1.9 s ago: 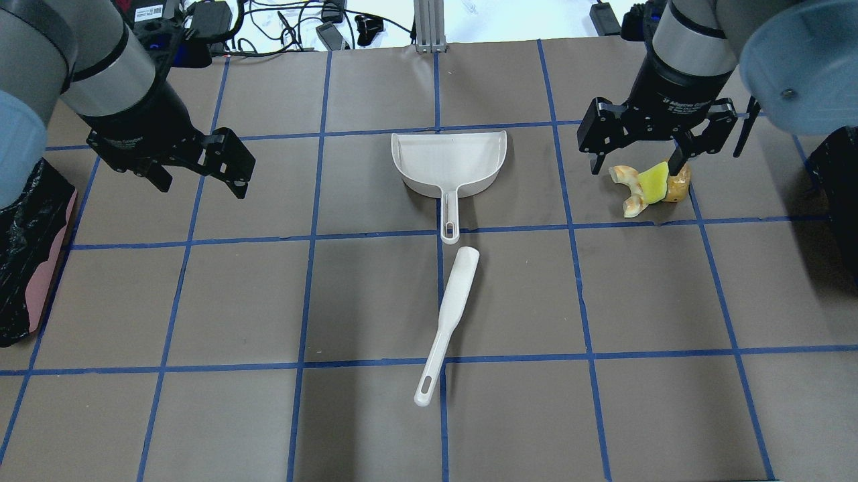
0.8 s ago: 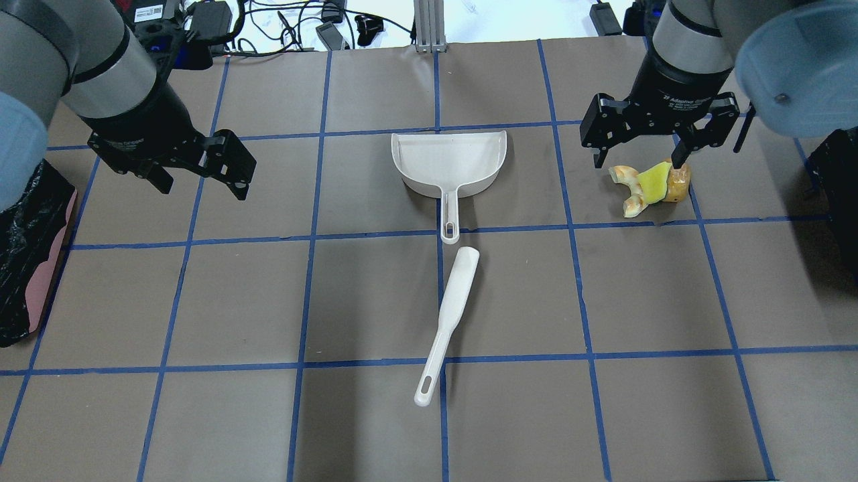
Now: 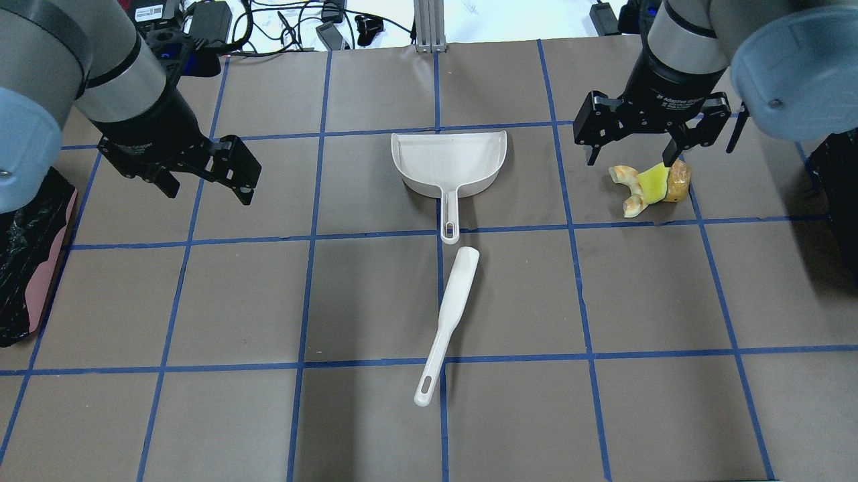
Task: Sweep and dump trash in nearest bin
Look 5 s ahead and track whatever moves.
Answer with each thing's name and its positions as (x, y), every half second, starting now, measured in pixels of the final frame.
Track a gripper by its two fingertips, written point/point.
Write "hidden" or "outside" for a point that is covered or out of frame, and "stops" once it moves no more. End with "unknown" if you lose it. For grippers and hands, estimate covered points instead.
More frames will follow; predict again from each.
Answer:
robot's left gripper: (178, 192)/(247, 198) (186, 198)/(254, 204) (226, 235)/(290, 240) (279, 275)/(339, 289) (338, 312)/(394, 331) (379, 339)/(434, 360) (394, 350)/(447, 370) (398, 358)/(450, 378) (402, 364)/(448, 381) (406, 364)/(446, 379) (419, 369)/(434, 375)
robot's right gripper: (591, 162)/(661, 163) (580, 166)/(649, 170) (533, 153)/(594, 157) (485, 143)/(540, 145) (436, 163)/(487, 161) (425, 203)/(474, 199) (423, 215)/(469, 211) (426, 219)/(469, 216) (430, 223)/(468, 220) (438, 225)/(463, 223) (441, 224)/(461, 223)

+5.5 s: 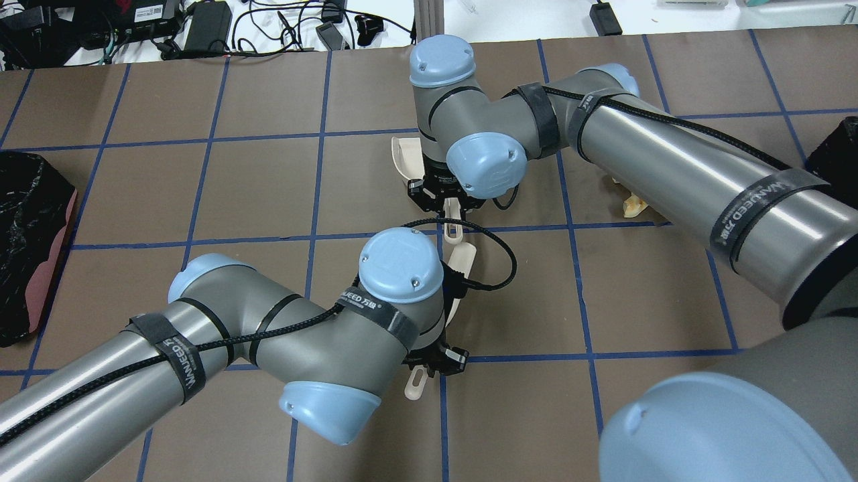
white dustpan: (450, 174) (455, 155) (492, 115) (566, 91) (640, 93) (709, 105) (764, 117) (764, 135) (764, 153) (762, 166) (757, 171)
white hand brush: (442, 317) (433, 311) (419, 305) (405, 252) (411, 212) (425, 184) (445, 161) (484, 165) (523, 169) (555, 177) (576, 189)
robot's left gripper: (416, 365)/(431, 370) (413, 361)/(429, 364) (402, 359)/(418, 362) (384, 308)/(401, 311) (392, 242)/(409, 242) (417, 215)/(433, 214) (443, 210)/(458, 209) (489, 210)/(504, 208) (530, 214)/(545, 212) (556, 224)/(571, 221) (583, 232)/(597, 229)
robot's right gripper: (445, 224)/(462, 223) (448, 210)/(466, 210) (502, 167)/(521, 164) (611, 140)/(630, 131) (718, 126)/(733, 113) (818, 127)/(828, 112) outside outside outside outside outside

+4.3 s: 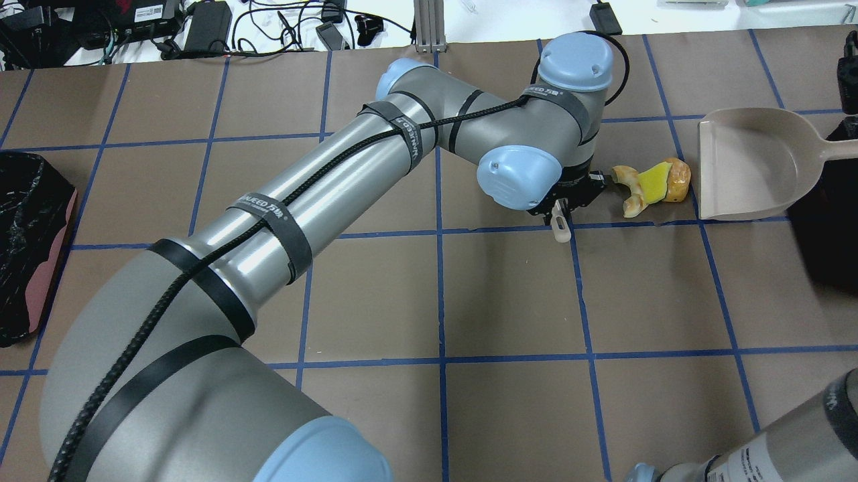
white dustpan: (764, 163) (759, 169) (754, 174) (750, 179) (746, 185) (744, 188) (742, 190) stops
white hand brush: (546, 171) (566, 184) (587, 197) (610, 207) (640, 208) (677, 208) (720, 210) (756, 215) (754, 216) (688, 195) (649, 184)
pale curved croissant: (630, 190) hidden hidden hidden hidden hidden (688, 167) (695, 168) (698, 170) hidden hidden
yellow sponge piece: (653, 183) hidden hidden hidden hidden hidden hidden hidden hidden (739, 194) (739, 194)
brown bread roll: (677, 181) (677, 181) (677, 181) (677, 181) hidden hidden hidden (717, 163) stops
robot's left gripper: (546, 220)/(561, 217) (570, 228)/(585, 225) (595, 239)/(609, 235) (619, 253)/(634, 249) (651, 257)/(666, 252) (694, 249)/(709, 242) (738, 257)/(754, 250) (779, 265)/(797, 256) (784, 267)/(802, 258) (694, 241)/(711, 235) (643, 226)/(659, 223)
robot's right gripper: outside outside outside (853, 180)/(851, 164) (846, 188)/(843, 173) (845, 189)/(842, 174) (843, 192)/(840, 177) (837, 196)/(834, 181) stops

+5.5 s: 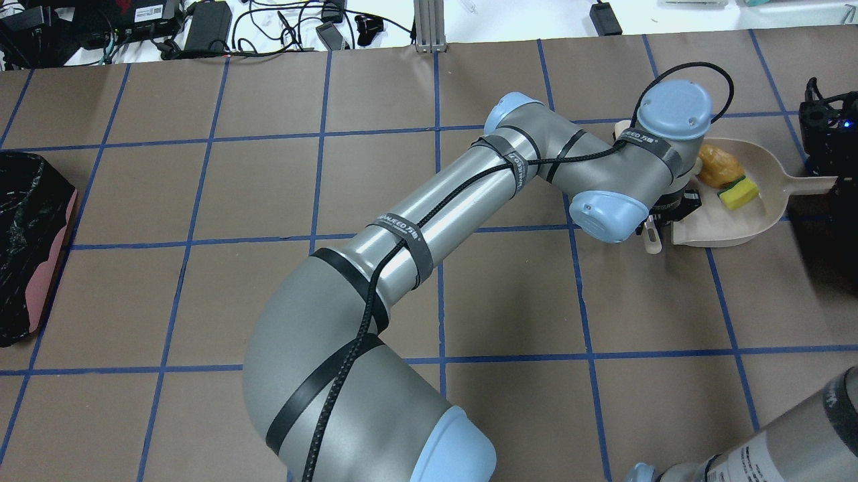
white dustpan: (736, 191) (736, 191) (736, 191) (741, 187) (751, 178) (771, 162) (812, 155) (854, 153) hidden hidden hidden
white hand brush: (637, 186) (672, 195) (707, 204) (688, 192) (619, 160) (526, 144) (468, 193) (432, 255) (433, 277) (439, 290) (441, 297)
pale curved croissant: hidden hidden hidden hidden (728, 178) (742, 165) (797, 154) (855, 147) hidden hidden hidden
yellow sponge piece: (739, 194) hidden hidden hidden (768, 175) (784, 163) hidden hidden hidden hidden hidden
brown bread roll: (720, 165) hidden hidden hidden (747, 145) (763, 131) hidden hidden hidden hidden hidden
robot's left gripper: (638, 229)/(653, 227) (663, 238)/(679, 235) (715, 254)/(731, 249) (737, 256)/(755, 251) (647, 219)/(664, 215) (519, 199)/(535, 197) (444, 262)/(460, 261) (423, 314)/(440, 314) (421, 332)/(437, 331) (427, 339)/(443, 339) (427, 350)/(443, 350)
robot's right gripper: (835, 196)/(832, 181) (835, 197)/(832, 182) (834, 197)/(832, 182) (831, 199)/(829, 184) (842, 195)/(840, 179) outside outside outside outside outside outside

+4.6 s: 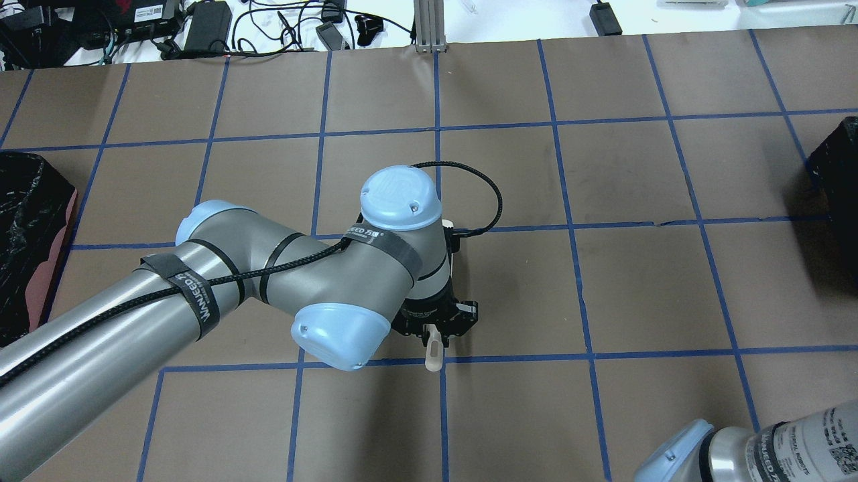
white dustpan: hidden hidden hidden hidden hidden hidden hidden hidden (851, 126) (788, 101) (671, 71)
robot's left gripper: (427, 341)/(444, 341) (427, 350)/(443, 351) (426, 352)/(442, 352) (422, 353)/(443, 353) (418, 335)/(453, 336) (385, 258)/(444, 257) (319, 199)/(380, 196) (231, 164)/(295, 168) (183, 166)/(249, 164) (186, 175)/(253, 171) (203, 181)/(268, 174)
robot's right gripper: outside outside outside outside outside outside outside outside outside outside (755, 103)/(767, 86)

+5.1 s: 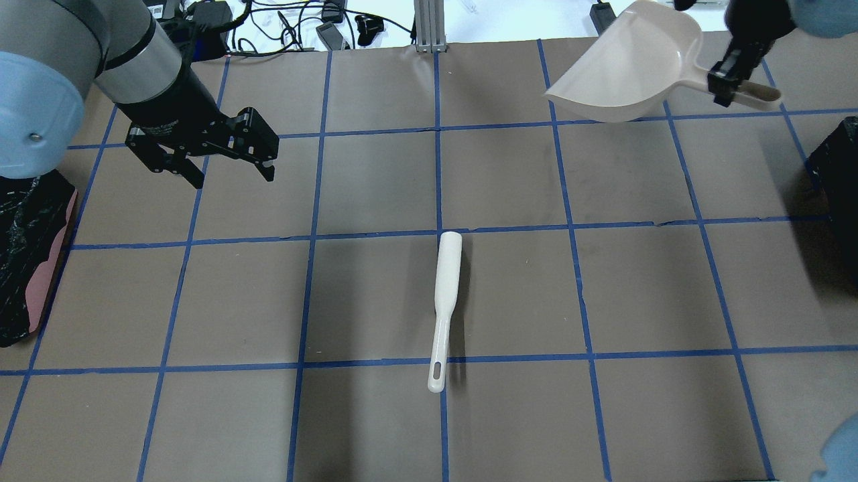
white dustpan: (643, 64) (539, 88) (470, 132) (443, 163) (435, 169) stops
robot's left gripper: (203, 183)/(269, 176) (203, 188)/(268, 181) (201, 192)/(266, 186) (198, 195)/(264, 190) stops
robot's right gripper: (716, 104)/(730, 89) (585, 132)/(603, 121) (475, 190)/(496, 186) (436, 220)/(455, 219) (432, 221)/(450, 219) stops

